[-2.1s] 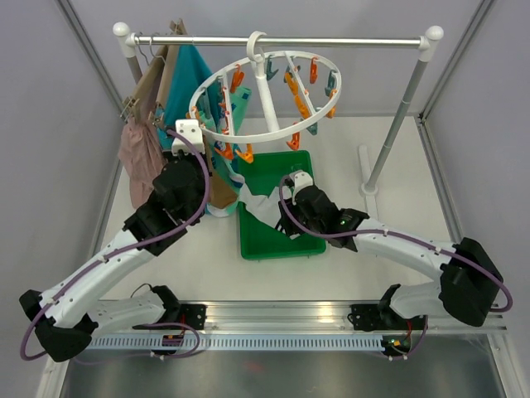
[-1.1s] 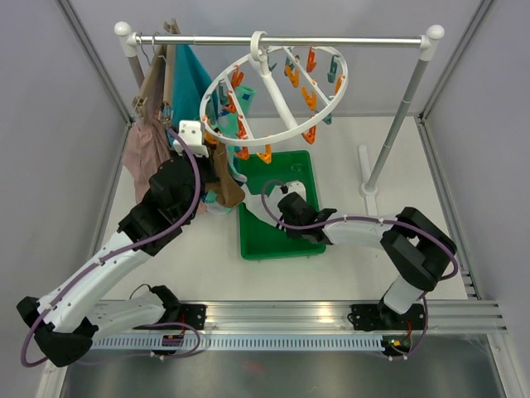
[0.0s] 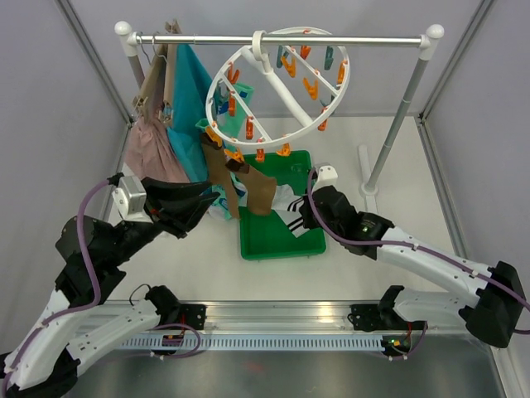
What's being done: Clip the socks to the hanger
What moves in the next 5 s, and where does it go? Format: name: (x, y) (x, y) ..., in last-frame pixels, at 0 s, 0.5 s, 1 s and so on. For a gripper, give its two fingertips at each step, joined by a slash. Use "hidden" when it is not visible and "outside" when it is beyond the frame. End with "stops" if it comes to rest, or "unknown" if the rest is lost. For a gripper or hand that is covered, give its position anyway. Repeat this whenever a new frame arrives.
white sock with black stripes: (276, 201) (293, 218) (302, 219) (304, 219) (303, 221) (303, 221) (304, 219) (303, 219) (297, 220) (285, 224) (277, 224)
robot's left gripper: (214, 181)/(221, 189) (277, 207)/(281, 215) (299, 211)/(304, 218) (302, 206)/(307, 213) (308, 210)/(310, 211) (311, 210)/(311, 210) (308, 203)/(315, 211) (311, 205)/(311, 205) (296, 205)/(296, 205) (279, 214)/(279, 214) (269, 217)/(269, 217)
robot's right gripper: (302, 209)/(302, 209) (310, 198)/(310, 198) (316, 200)/(316, 200) (313, 207)/(313, 207) (311, 209)/(311, 209) (311, 208)/(311, 208) (308, 206)/(308, 206) (305, 206)/(311, 204) (318, 190)/(337, 183) (298, 176)/(314, 162) (284, 181)/(297, 162)

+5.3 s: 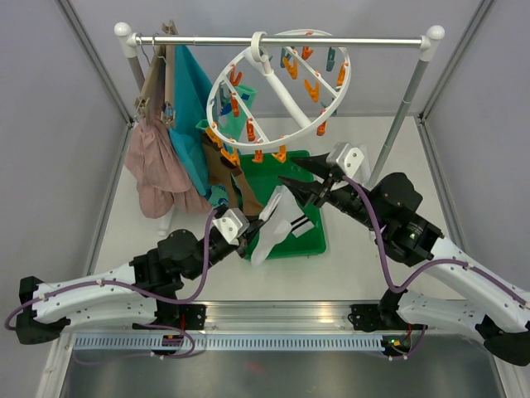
white sock with black stripes: (273, 224) (271, 224) (270, 224) (269, 224) (269, 224) (268, 223) (268, 223) (268, 222) (269, 220) (269, 208) (278, 205)
robot's left gripper: (269, 216)/(269, 216) (267, 216)/(267, 216) (266, 216)/(266, 216) (266, 215)/(266, 215) (266, 215)/(266, 215) (266, 214)/(266, 214) (266, 214)/(266, 214) (265, 214)/(265, 214) (270, 208)/(270, 208) (265, 189)/(265, 189) (275, 190)/(275, 190)
robot's right gripper: (278, 175)/(290, 158) (268, 169)/(278, 155) (272, 166)/(283, 151) (277, 165)/(288, 150) (275, 162)/(287, 147) (275, 160)/(287, 144) (271, 161)/(284, 142) (270, 157)/(281, 142) (271, 152)/(277, 145) (273, 152)/(279, 146) (275, 152)/(281, 146)

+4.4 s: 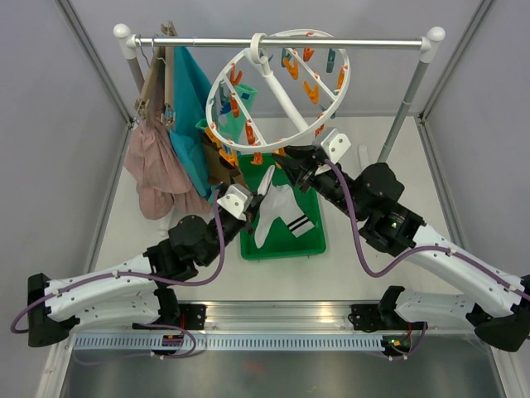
white sock with black stripes: (268, 208) (277, 205) (281, 203) (286, 206) (288, 204) (290, 197) (297, 201) (300, 199) (291, 196) stops
robot's left gripper: (266, 190)/(266, 190) (275, 190)/(275, 190) (277, 189)/(277, 189) (280, 188)/(280, 188) (280, 185)/(280, 185) (285, 182)/(285, 182) (291, 186)/(291, 186) (292, 183)/(292, 183) (286, 183)/(286, 183) (290, 183)/(290, 183) (293, 183)/(293, 183)
robot's right gripper: (273, 153)/(279, 146) (275, 152)/(281, 145) (278, 152)/(284, 146) (278, 150)/(284, 144) (278, 150)/(284, 144) (278, 149)/(284, 144) (280, 149)/(286, 144) (280, 147)/(287, 142) (282, 145)/(288, 141) stops

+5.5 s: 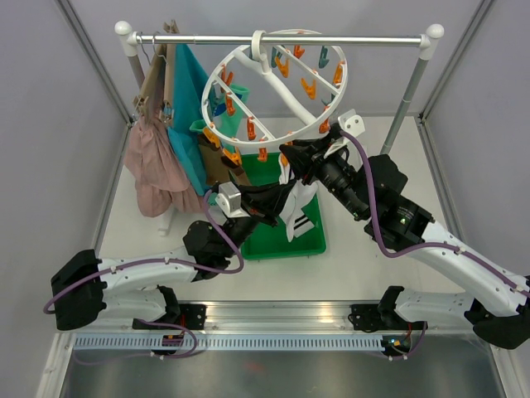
white sock with black stripes: (296, 196) (298, 194) (290, 190) (272, 188) (244, 187) (224, 184) (222, 181) (234, 177) (236, 173) (235, 178) (233, 183)
robot's left gripper: (294, 178)/(294, 178) (295, 175)/(295, 175) (287, 171)/(287, 171) (264, 163)/(264, 163) (228, 165)/(228, 165) (204, 160)/(204, 160) (204, 161)/(204, 161) (215, 159)/(215, 159) (218, 150)/(218, 150) (215, 150)/(215, 150) (221, 155)/(225, 156)
robot's right gripper: (283, 144)/(289, 140) (285, 143)/(291, 140) (282, 146)/(297, 138) (304, 167)/(326, 156) (289, 198)/(309, 190) (289, 222)/(306, 215) (289, 230)/(305, 225) (288, 232)/(303, 228) (292, 228)/(293, 228) (299, 217)/(299, 217) (301, 209)/(301, 209)

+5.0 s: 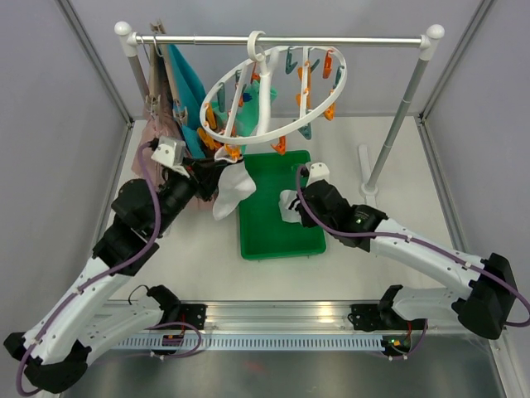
white sock with black stripes: (233, 183) (260, 183) (248, 184) (256, 181) (253, 182) (252, 184) (255, 182) stops
white sock with black stripes: (291, 206) (295, 210) (299, 207) (299, 206) (302, 207) (297, 215) (288, 222) (284, 221) (291, 222) (289, 223) (296, 222)
robot's left gripper: (221, 158)/(225, 160) (257, 199)/(260, 205) (305, 222)/(308, 228) (295, 204)/(301, 212) (300, 206)/(305, 214) (302, 210)/(302, 210) (293, 214)/(293, 214) (284, 206)/(284, 206) (288, 197)/(288, 197) (292, 204)/(292, 204) (294, 207)/(294, 207)
robot's right gripper: (302, 209)/(302, 209) (305, 204)/(305, 204) (308, 205)/(308, 205) (309, 205)/(309, 205) (307, 206)/(307, 206) (305, 206)/(309, 205) (305, 200)/(315, 196) (320, 205)/(334, 197) (305, 221)/(320, 204) (301, 213)/(315, 197) (309, 198)/(309, 198)

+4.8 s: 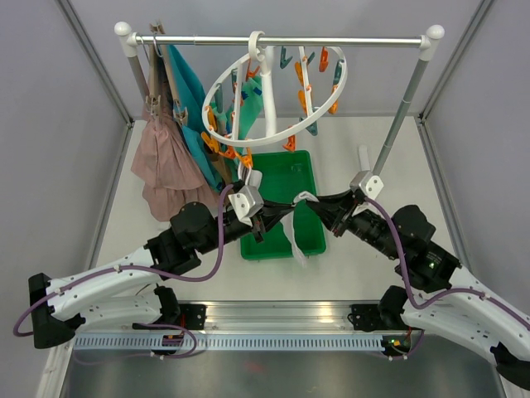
white sock with black stripes: (296, 223) (298, 219) (293, 225) (289, 226) (286, 226) (283, 225) (279, 224) (276, 224) (277, 221) (276, 210) (276, 199)
robot's left gripper: (294, 206)/(294, 206) (292, 203)/(295, 209) (295, 208)/(298, 217) (294, 202)/(299, 211) (296, 203)/(296, 203) (288, 204)/(288, 204) (283, 202)/(283, 202) (283, 202)/(283, 202) (282, 202)/(282, 202) (283, 198)/(283, 198) (278, 175)/(278, 175)
robot's right gripper: (306, 201)/(309, 198) (306, 202)/(306, 202) (304, 200)/(304, 200) (301, 205)/(301, 205) (299, 207)/(299, 207) (303, 198)/(316, 179) (279, 169)/(297, 145) (275, 155)/(295, 131) (275, 146)/(293, 126) (282, 137)/(289, 129) (280, 140)/(286, 132)

